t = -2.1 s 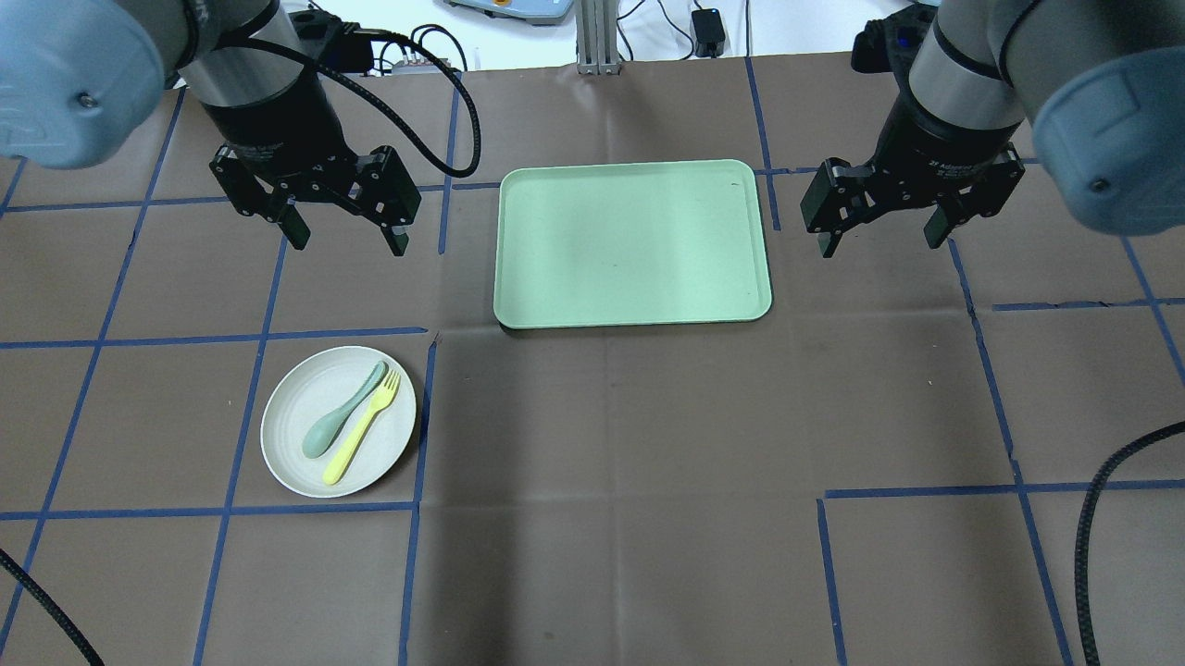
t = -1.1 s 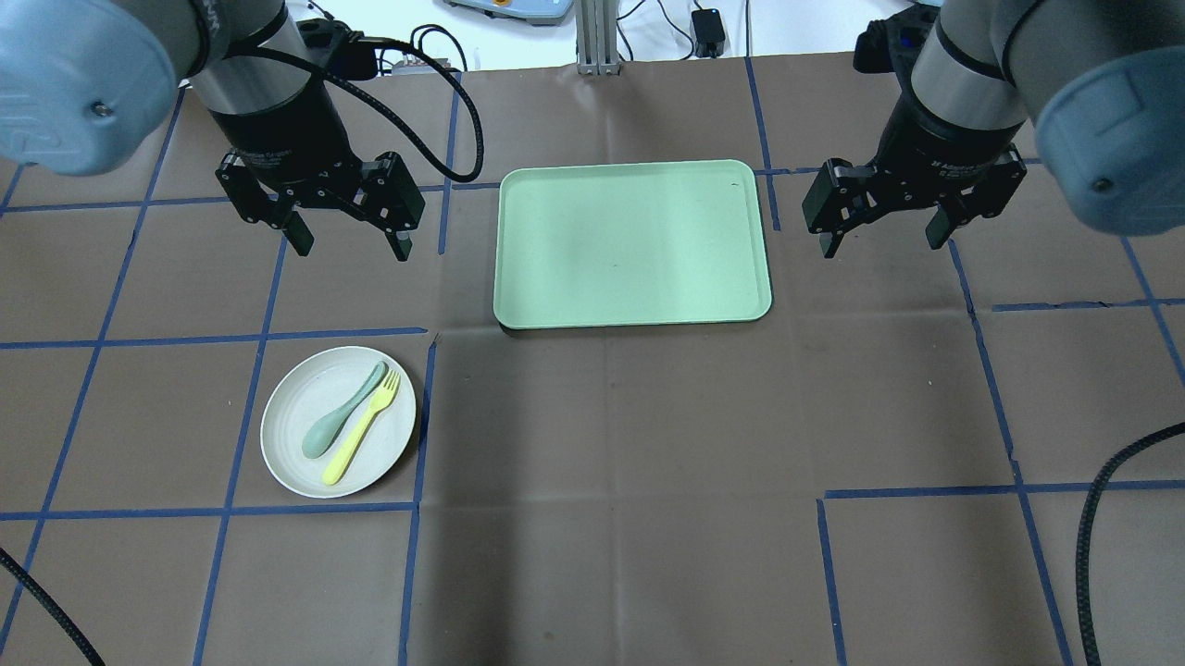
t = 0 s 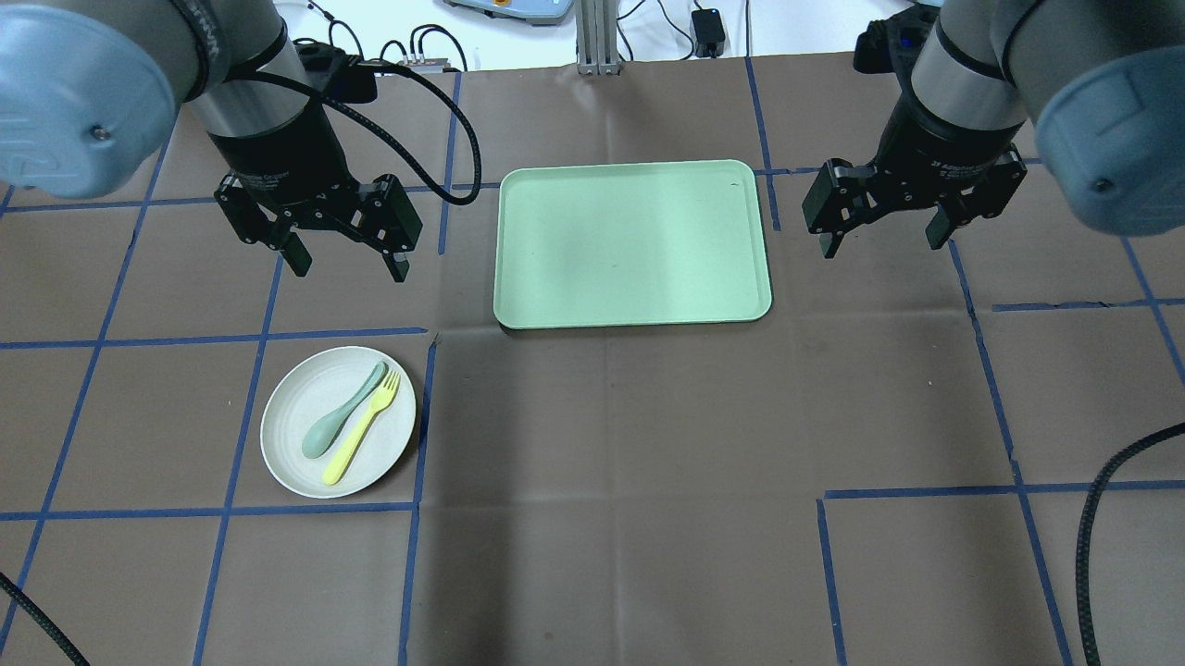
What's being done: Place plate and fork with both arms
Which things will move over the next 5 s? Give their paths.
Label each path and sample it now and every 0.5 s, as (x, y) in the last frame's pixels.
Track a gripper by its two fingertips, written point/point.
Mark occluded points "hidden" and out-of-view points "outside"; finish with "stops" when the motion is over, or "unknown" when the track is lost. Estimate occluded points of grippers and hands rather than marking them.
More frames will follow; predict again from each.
white round plate: (339, 422) (339, 422) (339, 422) (339, 422) (339, 422) (340, 421) (345, 417) (387, 379) (463, 329) (523, 280) (577, 230)
yellow plastic fork: (363, 426) (363, 426) (363, 426) (363, 426) (363, 426) (365, 424) (370, 421) (413, 378) (486, 326) (544, 277) (595, 229)
pale green spoon: (341, 414) (341, 414) (341, 414) (341, 414) (341, 414) (342, 413) (347, 410) (385, 375) (457, 327) (515, 279) (568, 231)
robot's left gripper: (310, 268)/(399, 272) (294, 298)/(364, 314) (258, 351)/(306, 375) (266, 367)/(302, 390) (274, 369)/(308, 391) (283, 379)/(311, 395) (298, 388)/(300, 389) (326, 360)/(328, 361) (416, 310)/(418, 310) (506, 256)/(508, 256) (543, 207)/(545, 207)

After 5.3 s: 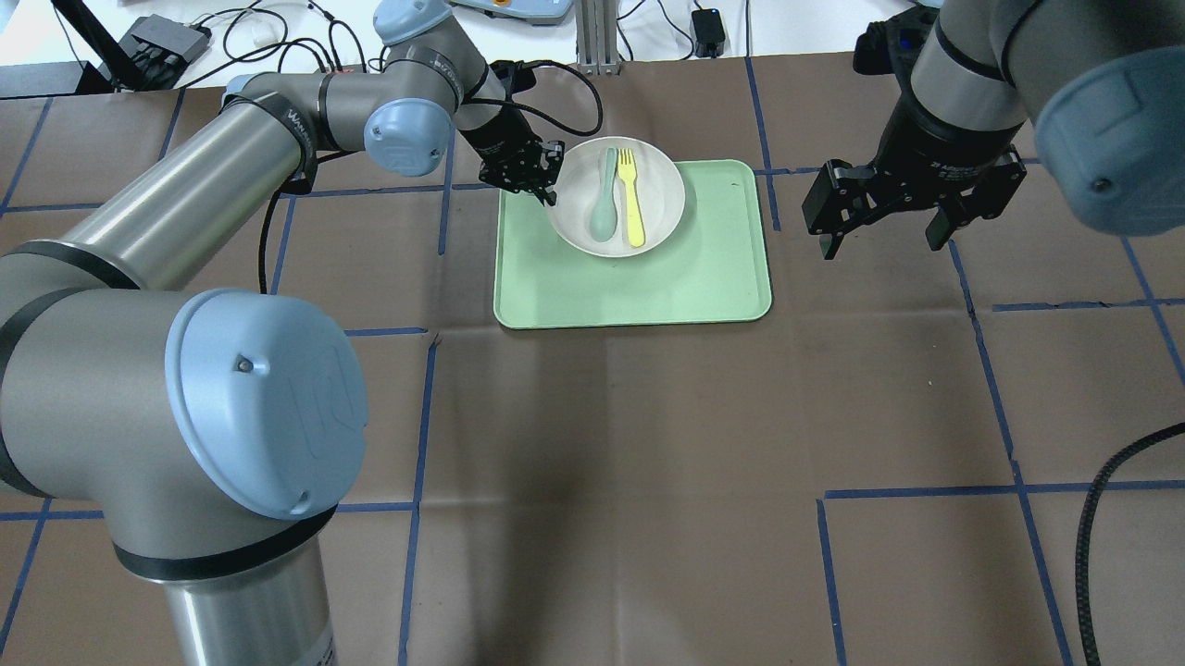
robot's left gripper: (548, 198)/(550, 197) (516, 213)/(555, 203) (429, 220)/(498, 211) (316, 244)/(411, 241) (286, 255)/(389, 250) (296, 257)/(396, 253) (306, 267)/(403, 263) stops
robot's right gripper: (830, 250)/(927, 242) (831, 250)/(928, 242) (830, 249)/(927, 242) (825, 243)/(921, 235) (805, 208)/(898, 202) (700, 159)/(783, 154) (624, 138)/(696, 134) (616, 150)/(674, 147) (625, 178)/(664, 175) (629, 203)/(664, 200) (633, 210)/(663, 208)

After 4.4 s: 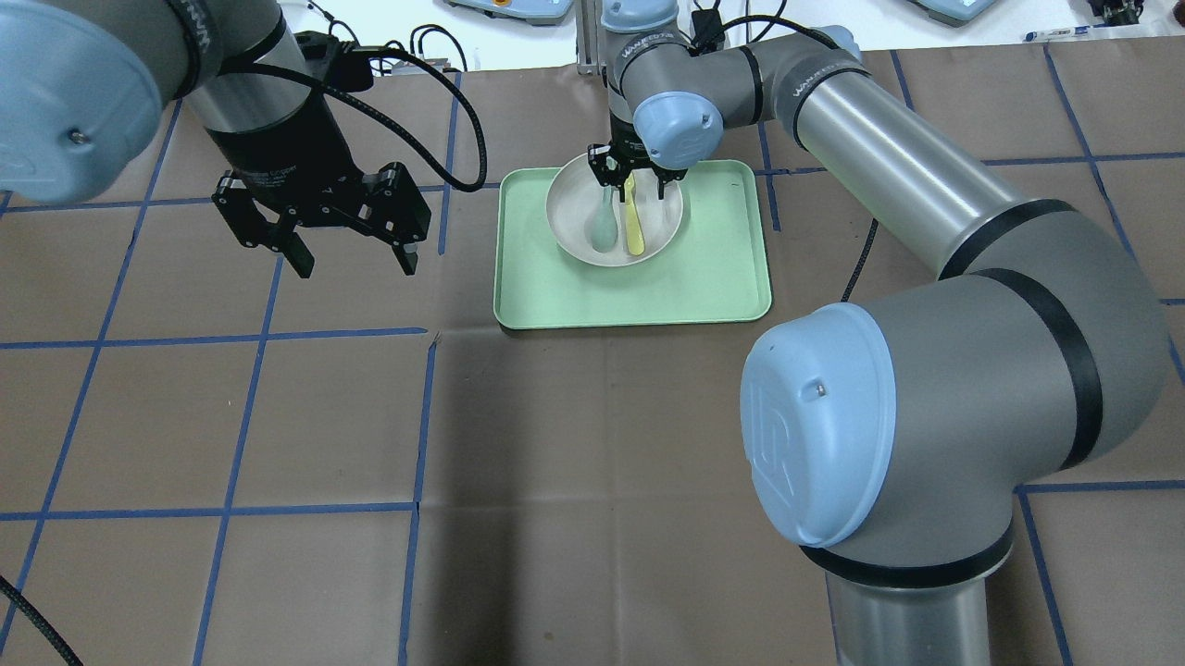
yellow plastic fork: (629, 205) (633, 207) (642, 209) (641, 205) (669, 188) (709, 192) (741, 215) stops
robot's left gripper: (314, 270)/(409, 265) (313, 270)/(407, 265) (312, 269)/(406, 264) (312, 264)/(405, 259) (312, 260)/(406, 255) (308, 257)/(402, 252) (295, 250)/(391, 244) (264, 234)/(363, 225) (228, 231)/(328, 217) (223, 232)/(324, 218) (213, 230)/(316, 215)
robot's right gripper: (628, 198)/(663, 195) (632, 210)/(663, 208) (640, 209)/(654, 208) (641, 203)/(650, 203) (647, 180)/(656, 180) (716, 170)/(722, 170) (742, 199)/(742, 199) (739, 200)/(740, 200) (736, 181)/(778, 176) (773, 170)/(852, 160) (814, 205)/(907, 196)

